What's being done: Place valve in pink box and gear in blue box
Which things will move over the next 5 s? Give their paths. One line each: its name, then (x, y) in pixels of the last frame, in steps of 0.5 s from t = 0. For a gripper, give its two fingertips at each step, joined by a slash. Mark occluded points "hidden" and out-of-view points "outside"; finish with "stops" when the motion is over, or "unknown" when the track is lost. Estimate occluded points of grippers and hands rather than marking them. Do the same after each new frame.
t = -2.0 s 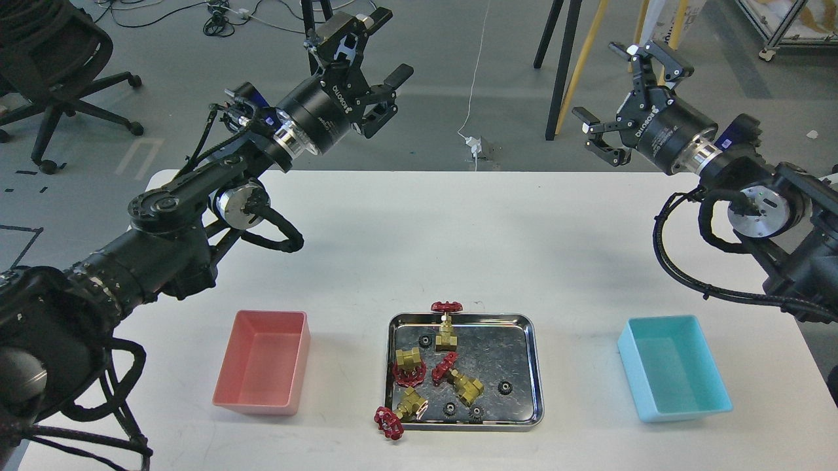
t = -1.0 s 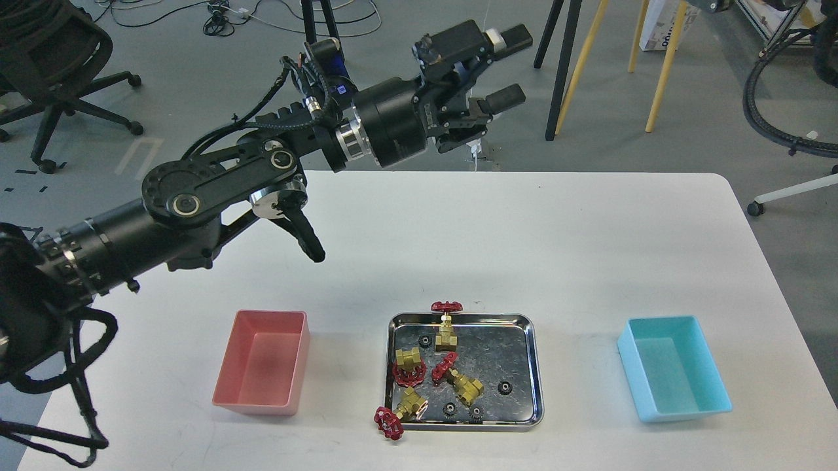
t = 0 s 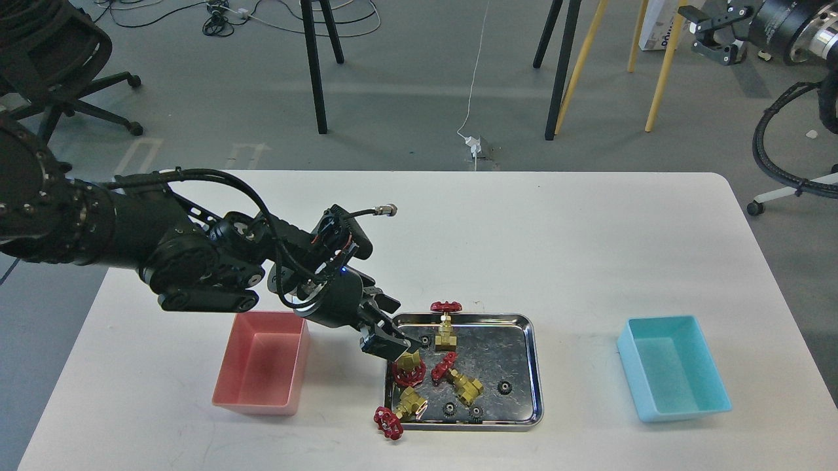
brass valve with red handwheel: (409, 368) (409, 368) (409, 368) (409, 368) (412, 371) (406, 340) (370, 300) (294, 313) (259, 346) (265, 352) (271, 357)
robot's left gripper: (411, 344)/(390, 310) (413, 366)/(392, 332) (412, 372)/(394, 343) (415, 371)/(401, 348) (410, 369)/(405, 359) (402, 346)/(399, 341) (351, 290)/(347, 286) (255, 316)/(252, 313) (246, 341)/(242, 338) (262, 348)/(254, 340) (267, 349)/(246, 328)
robot's right gripper: outside/(681, 3) outside/(681, 14) outside/(682, 18) outside/(681, 24) outside/(681, 29) outside/(683, 27) outside outside outside outside outside

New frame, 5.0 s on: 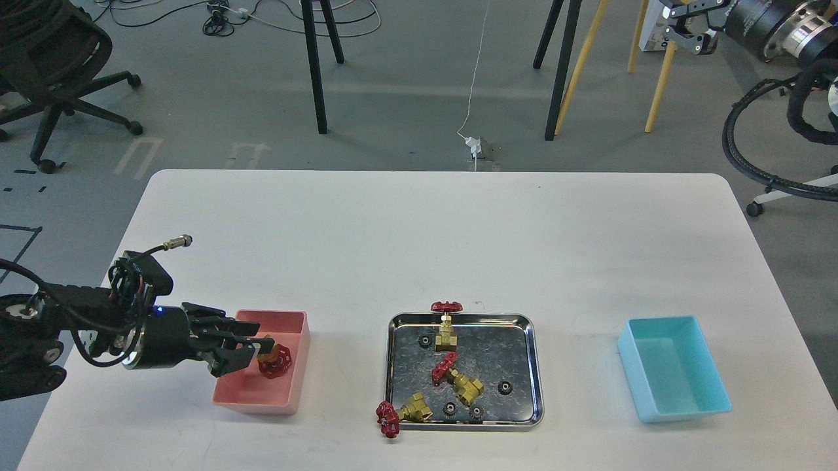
robot's left gripper: (267, 349)/(246, 328) (278, 221)/(251, 213) outside/(321, 10) outside/(334, 23) outside/(387, 25) outside/(416, 26) outside/(426, 42) outside/(428, 49) (390, 6)/(425, 57) (389, 12)/(424, 63) (389, 13)/(424, 64)
robot's right gripper: outside outside outside/(661, 19) (637, 8)/(596, 73) (475, 205)/(517, 214) (563, 413)/(587, 363) (516, 404)/(530, 353) (504, 402)/(514, 364) (503, 407)/(511, 371) (499, 401)/(503, 382) (499, 396)/(502, 384)

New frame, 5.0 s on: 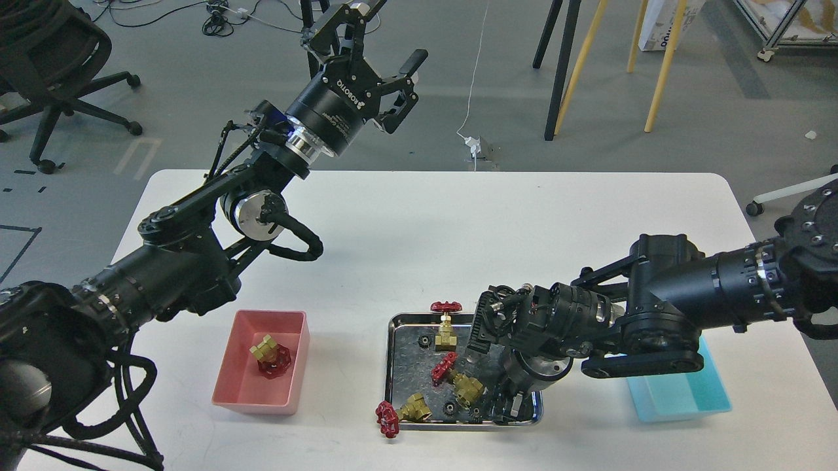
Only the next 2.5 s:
robot's left gripper: (389, 13)/(424, 64) (388, 16)/(423, 66) (389, 16)/(424, 67) (400, 20)/(434, 70) (414, 25)/(446, 76) (388, 27)/(416, 78)
robot's right gripper: (499, 395)/(502, 383) (508, 374)/(510, 366) (507, 329)/(510, 322) (647, 291)/(653, 285) (652, 350)/(691, 317) (609, 183)/(654, 195)

